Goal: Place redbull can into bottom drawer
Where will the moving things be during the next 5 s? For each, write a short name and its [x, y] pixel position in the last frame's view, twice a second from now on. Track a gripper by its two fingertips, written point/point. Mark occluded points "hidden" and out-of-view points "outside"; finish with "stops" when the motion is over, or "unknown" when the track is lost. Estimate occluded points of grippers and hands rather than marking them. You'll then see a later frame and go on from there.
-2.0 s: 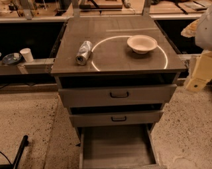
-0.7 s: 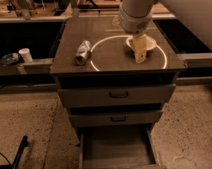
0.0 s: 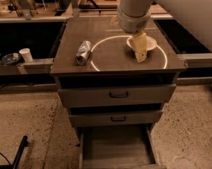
silver Red Bull can: [84, 53] [84, 53] [84, 53] [84, 53] [84, 53] [86, 52] [90, 51] [107, 48] [135, 50] [153, 71] [155, 81]
robot gripper with yellow fingers: [111, 23]/[140, 62] [98, 29]/[135, 57] [83, 38]/[126, 53] [73, 48]/[115, 53] [69, 55]/[104, 55] [77, 58]/[97, 59] [82, 58]/[96, 62] [94, 48]/[107, 59] [120, 44]/[130, 61] [136, 65]/[142, 80] [139, 74]/[142, 89]

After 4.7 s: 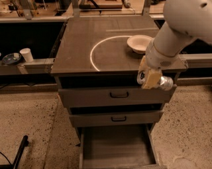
silver Red Bull can: [155, 81] [154, 82] [146, 92] [134, 107] [118, 118] [106, 125] [107, 127] [106, 135] [104, 141] [103, 142] [102, 144]
robot gripper with yellow fingers: [139, 73]/[143, 88] [139, 74]/[142, 89] [132, 83]/[135, 98] [122, 98]/[125, 111] [110, 107]/[112, 119] [102, 112]/[101, 125] [103, 116]/[102, 128] [103, 125]/[102, 138] [100, 132]/[100, 145] [100, 133]/[99, 145] [99, 135]/[98, 147]

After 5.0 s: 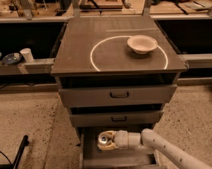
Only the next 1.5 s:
silver Red Bull can: [102, 144] [99, 146] [97, 146] [97, 146]
robot gripper with yellow fingers: [99, 135]/[98, 147] [97, 138]/[95, 148] [94, 139]/[93, 149] [94, 139]/[93, 148]

